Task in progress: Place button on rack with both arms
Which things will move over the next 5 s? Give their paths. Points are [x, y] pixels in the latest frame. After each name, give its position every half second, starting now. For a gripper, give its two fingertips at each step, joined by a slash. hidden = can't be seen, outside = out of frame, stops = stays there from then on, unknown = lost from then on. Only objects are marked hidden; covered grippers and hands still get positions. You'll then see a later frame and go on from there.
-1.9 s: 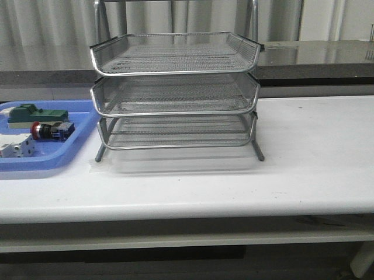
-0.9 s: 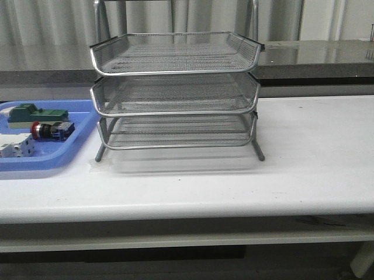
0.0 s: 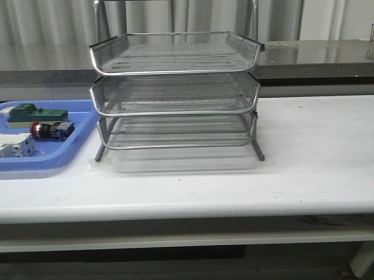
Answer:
silver mesh tray: [175, 94] [175, 94] [175, 94] [175, 94] [175, 94] [175, 96] [174, 99] [173, 107] [174, 115] [174, 121] [174, 121]
robot's right gripper: outside outside [343, 89]/[370, 108] [273, 83]/[293, 101] [245, 91]/[261, 107] [233, 101]/[246, 115] [235, 105]/[241, 112] [248, 134]/[255, 142] [266, 150]/[275, 159] [267, 149]/[283, 165] [276, 109]/[304, 131]

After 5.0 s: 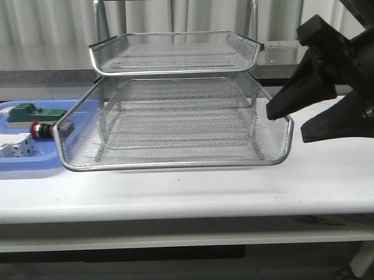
robot's right gripper: [276, 109]/[304, 131] outside outside outside stops

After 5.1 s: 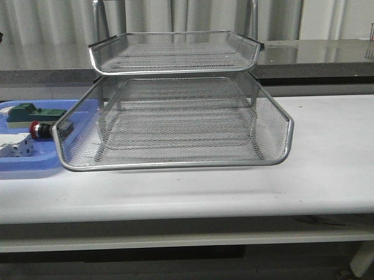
red-capped push button: [53, 131] [53, 131] [53, 131] [53, 131] [53, 131] [53, 131] [50, 129] [47, 99] [26, 55] [17, 25] [75, 28]
robot's left gripper: outside outside/[11, 61] [23, 87]/[39, 99] [38, 121]/[50, 135] [45, 132]/[56, 145] [47, 138]/[57, 152] [50, 141]/[55, 148] [44, 109]/[51, 113] [23, 65]/[33, 68] outside [75, 45]/[86, 45]

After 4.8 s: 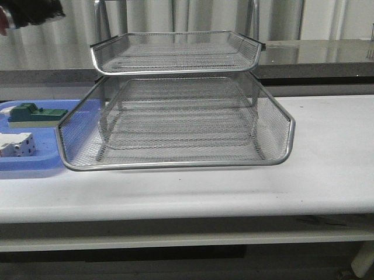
red-capped push button: [30, 14] [143, 50] [169, 113] [168, 116] [167, 118] stops
robot's left gripper: [27, 32]/[38, 31] [141, 67]/[152, 70] [169, 123]/[180, 129] [168, 126]/[180, 132] [164, 125]/[183, 135] [150, 79]/[169, 85] [48, 40]/[68, 43] outside outside outside outside

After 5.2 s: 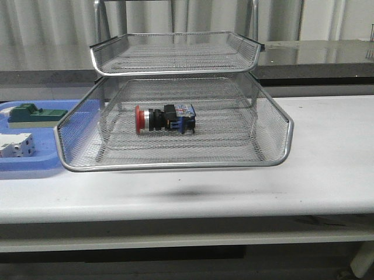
red-capped push button: [165, 119] [165, 119] [165, 119] [165, 119] [165, 118] [165, 110] [169, 92] stops
silver mesh tray: [174, 121] [174, 121] [174, 121] [174, 121] [174, 121] [174, 114] [175, 97] stops
robot's right gripper: outside outside outside [298, 177]/[298, 177] [194, 211]/[194, 211] [187, 177]/[187, 177] [212, 132]/[212, 132] [216, 120]/[216, 120] [307, 63]/[307, 63] outside outside

